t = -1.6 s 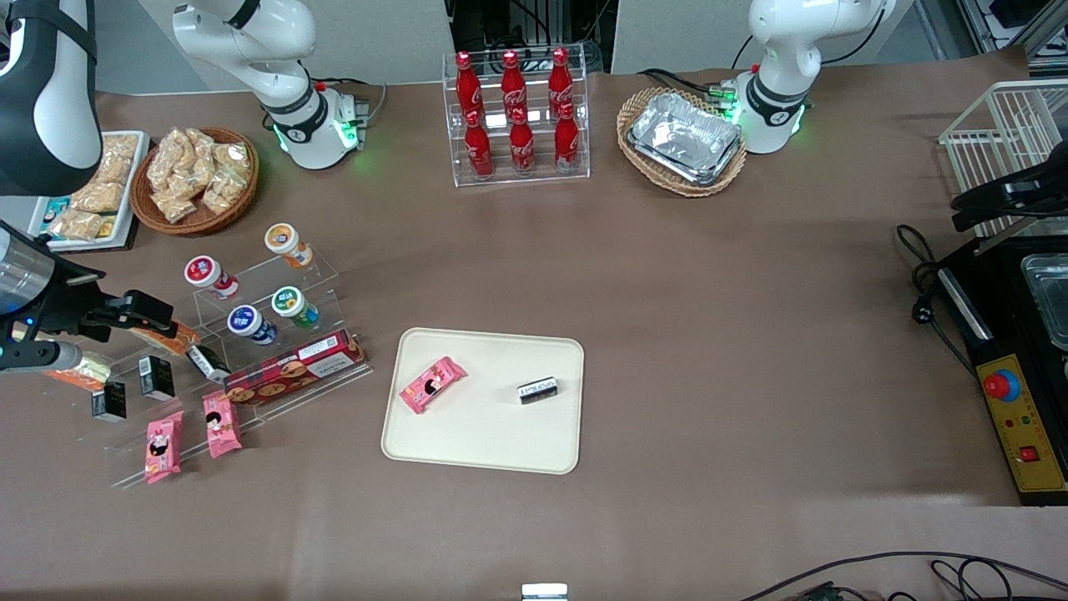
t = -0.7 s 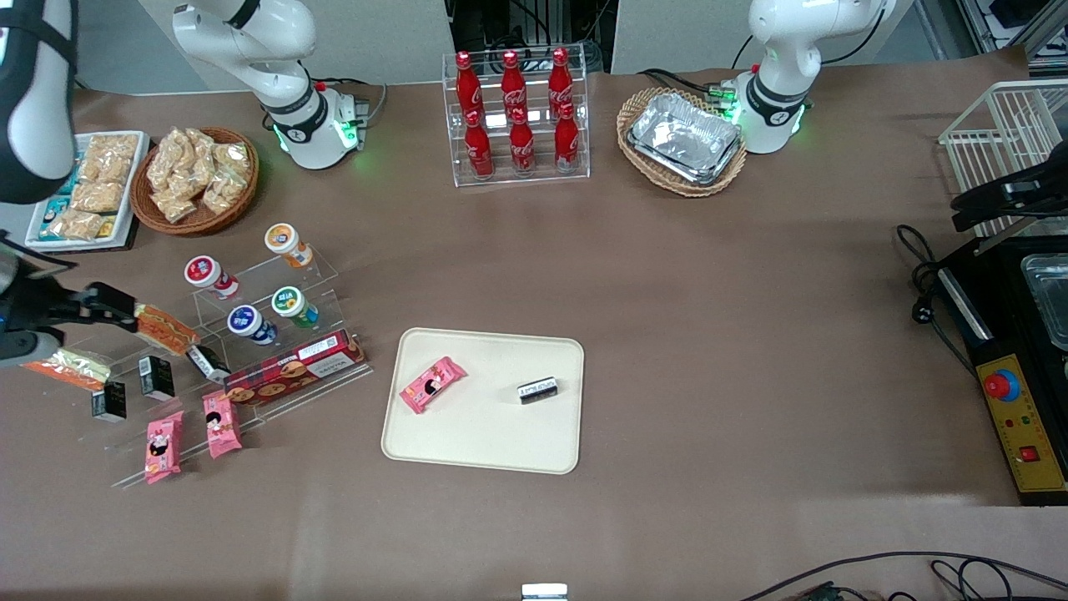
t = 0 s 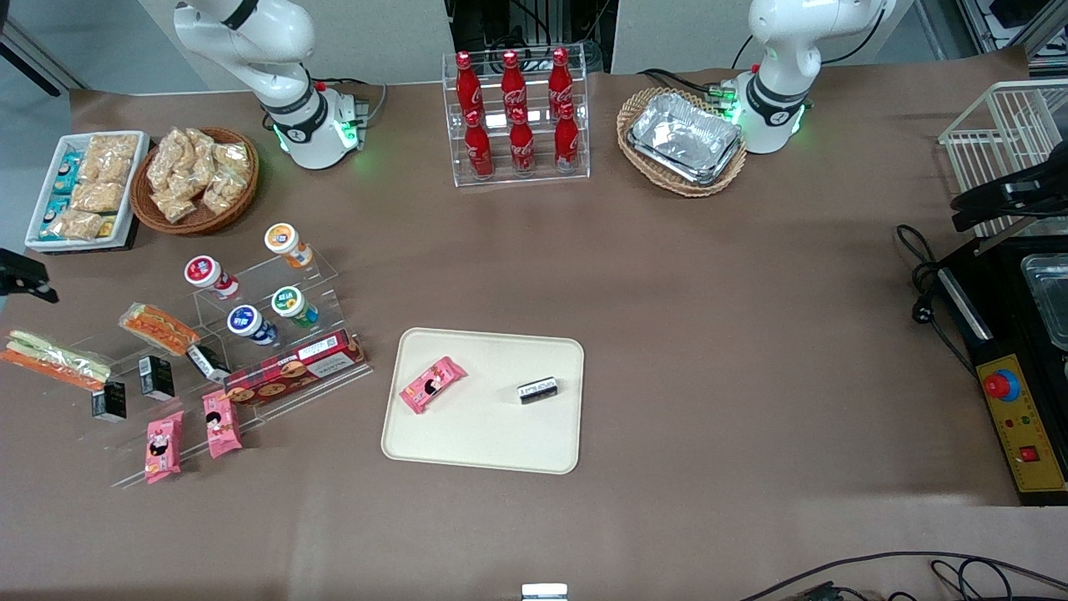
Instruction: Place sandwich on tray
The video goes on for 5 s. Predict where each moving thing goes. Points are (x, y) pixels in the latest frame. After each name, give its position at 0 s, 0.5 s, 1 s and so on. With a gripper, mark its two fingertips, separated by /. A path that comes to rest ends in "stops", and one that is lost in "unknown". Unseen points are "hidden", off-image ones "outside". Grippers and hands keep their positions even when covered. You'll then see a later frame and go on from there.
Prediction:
black robot gripper: (47, 270)/(57, 300) (31, 263)/(46, 289) (16, 257)/(35, 280) (12, 282)/(31, 307) (13, 324)/(6, 341) (29, 343)/(5, 355) (37, 347)/(11, 356) (36, 341)/(10, 355) (31, 328)/(6, 354) (25, 316)/(2, 353) (36, 313)/(9, 359)

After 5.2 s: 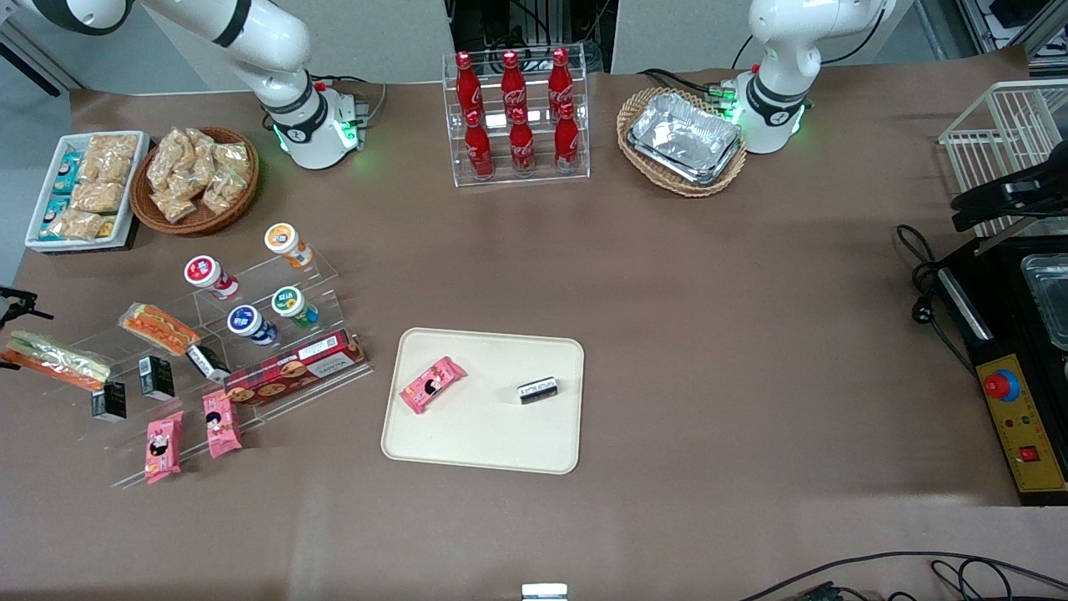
long wrapped sandwich with lettuce: (55, 361) (61, 356) (28, 371) (107, 382) (187, 394) (267, 405) (357, 415) (447, 425) (470, 427) stops
black robot gripper: (53, 317)/(20, 367) (63, 332)/(36, 367) outside outside outside (269, 386)/(249, 418) (362, 399)/(346, 428) (455, 412)/(442, 437) (477, 414)/(467, 439) (479, 415)/(467, 441) (472, 408)/(457, 437)

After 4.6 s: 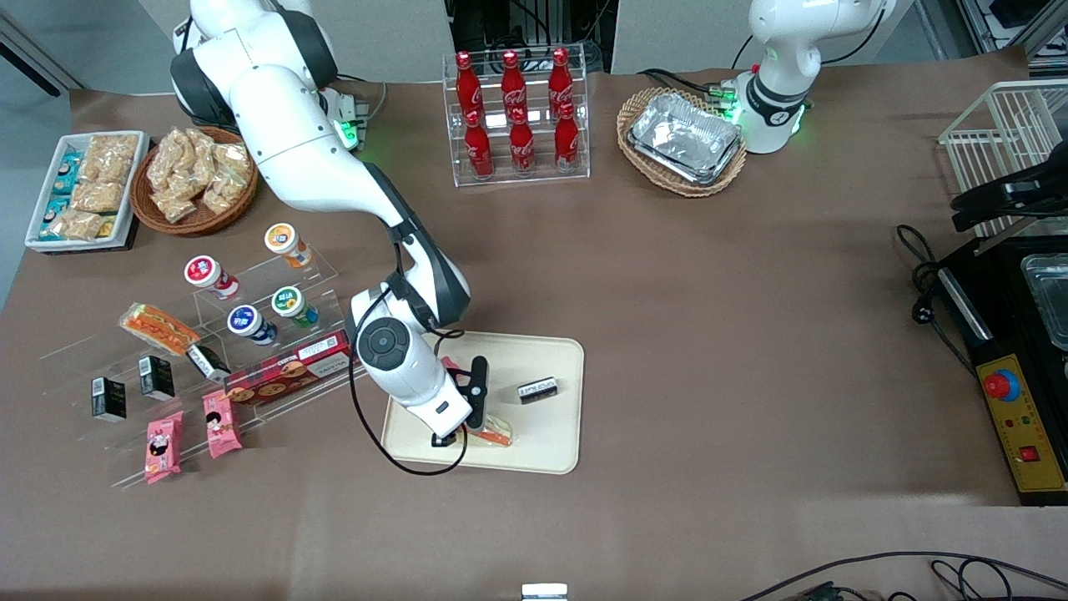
black robot gripper: (479, 416)/(467, 441) (470, 407)/(455, 437) (462, 399)/(444, 433) (431, 386)/(413, 423) (365, 374)/(345, 417) (301, 374)/(278, 420) (247, 375)/(219, 426) (211, 377)/(178, 429) (188, 354)/(165, 399) (169, 318)/(162, 353) (150, 282)/(159, 307)

